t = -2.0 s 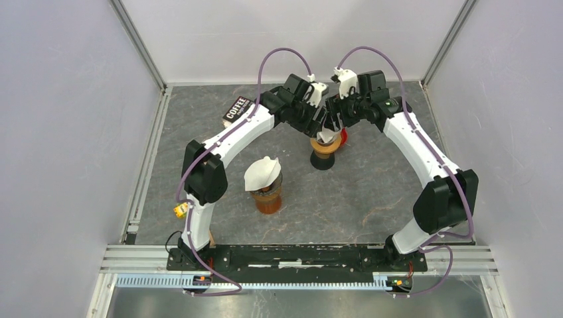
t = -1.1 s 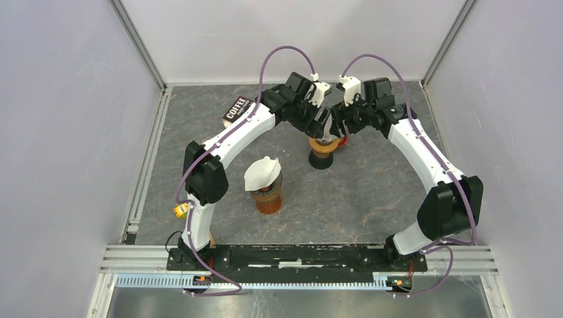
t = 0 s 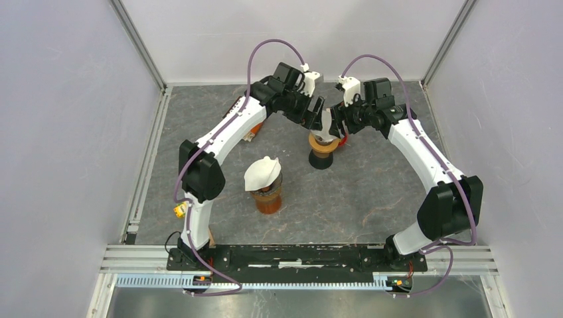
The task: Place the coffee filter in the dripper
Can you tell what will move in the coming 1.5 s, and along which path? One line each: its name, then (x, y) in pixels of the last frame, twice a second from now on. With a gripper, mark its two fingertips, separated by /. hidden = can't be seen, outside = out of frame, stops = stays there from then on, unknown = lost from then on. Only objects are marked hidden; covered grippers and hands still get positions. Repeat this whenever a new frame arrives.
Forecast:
robot's left gripper: (305, 120)/(321, 128) (303, 116)/(319, 125) (264, 103)/(284, 112) (217, 96)/(242, 103)
robot's right gripper: (330, 131)/(344, 123) (329, 123)/(345, 113) (340, 107)/(362, 92) (351, 98)/(378, 82)

